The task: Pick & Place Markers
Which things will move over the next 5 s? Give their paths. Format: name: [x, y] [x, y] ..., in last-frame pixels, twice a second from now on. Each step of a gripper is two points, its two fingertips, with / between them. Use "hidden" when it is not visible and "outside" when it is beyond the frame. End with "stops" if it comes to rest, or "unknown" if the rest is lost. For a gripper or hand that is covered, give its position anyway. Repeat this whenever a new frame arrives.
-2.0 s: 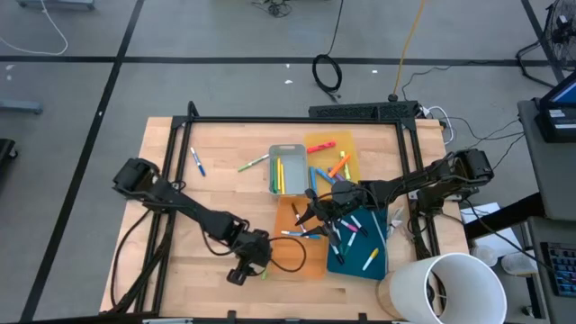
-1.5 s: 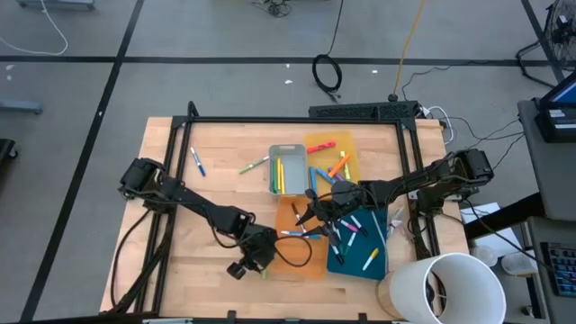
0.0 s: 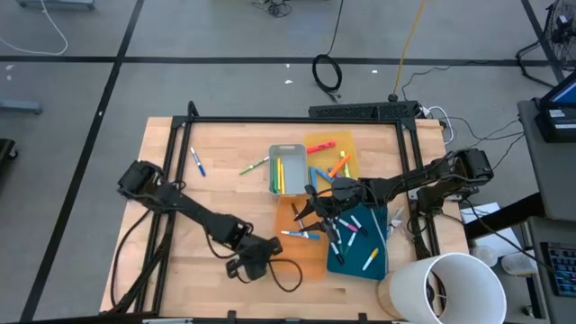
robot's left gripper: [266, 270]/[266, 270] [268, 265]/[268, 265] [264, 262]/[264, 262] [248, 247]/[248, 247] [256, 278]/[256, 278] [260, 280]/[260, 280] [260, 267]/[260, 268] [261, 251]/[261, 252] [264, 280]/[264, 280] [260, 269]/[263, 275] [265, 266]/[273, 275]

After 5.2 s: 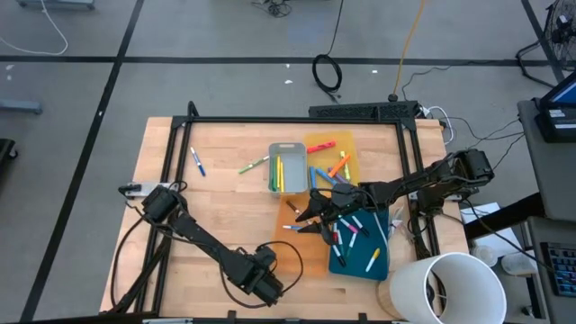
light green marker: hidden hidden [260, 261] [258, 254] [296, 260] [312, 246] [301, 230] [302, 236] [313, 248] [322, 257] [322, 257]
robot's left gripper: [258, 266]/[267, 274] [253, 265]/[261, 274] [244, 264]/[246, 266] [242, 261]/[243, 263] [295, 268]/[296, 270] [304, 249]/[305, 251] [292, 229]/[296, 238] [236, 189]/[245, 199] [197, 175]/[207, 175] [197, 170]/[207, 168] [198, 171]/[209, 170]
robot's right gripper: [297, 230]/[296, 222] [301, 241]/[298, 233] [304, 251]/[301, 243] [304, 252]/[300, 243] [313, 265]/[305, 256] [328, 237]/[322, 227] [329, 239]/[324, 229] [324, 225]/[322, 214] stops

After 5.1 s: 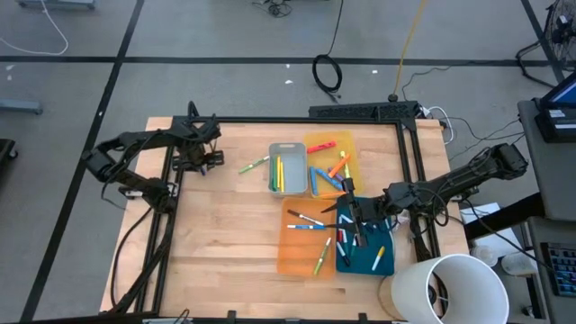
dark blue marker: [197, 161] hidden hidden [258, 192] [299, 223] [301, 227] [303, 232] stops
robot's left gripper: [199, 171]/[209, 169] [205, 171]/[206, 171] [221, 178]/[222, 178] [252, 205]/[253, 206] [282, 231]/[282, 233] [293, 236]/[294, 241] [271, 205]/[274, 214] [235, 164]/[242, 172] [248, 157]/[255, 167] [246, 164]/[252, 174] [246, 170]/[247, 171]

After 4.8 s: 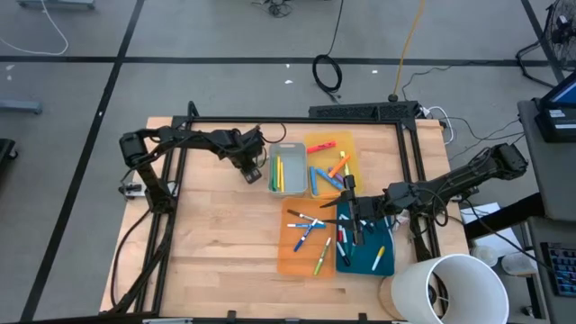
light green marker: [254, 164] [250, 166] [256, 180] [293, 216] [312, 236] [313, 245] [309, 254] [303, 246] [304, 247] [306, 250] [307, 253]
robot's left gripper: [246, 168]/[248, 172] [241, 172]/[242, 173] [250, 177]/[251, 178] [278, 217]/[278, 219] [306, 233]/[307, 236] [304, 234]/[305, 240] [268, 215]/[268, 222] [236, 206]/[235, 212] [226, 205]/[225, 211] [223, 202]/[222, 208] [221, 202]/[220, 209]
robot's right gripper: [322, 219]/[321, 209] [322, 220]/[321, 209] [322, 220]/[321, 209] [322, 219]/[321, 208] [322, 219]/[321, 208] [322, 219]/[321, 208] [338, 209]/[337, 199] [347, 209]/[346, 199] [365, 198]/[364, 190] [367, 201]/[366, 192] [363, 207]/[361, 198]

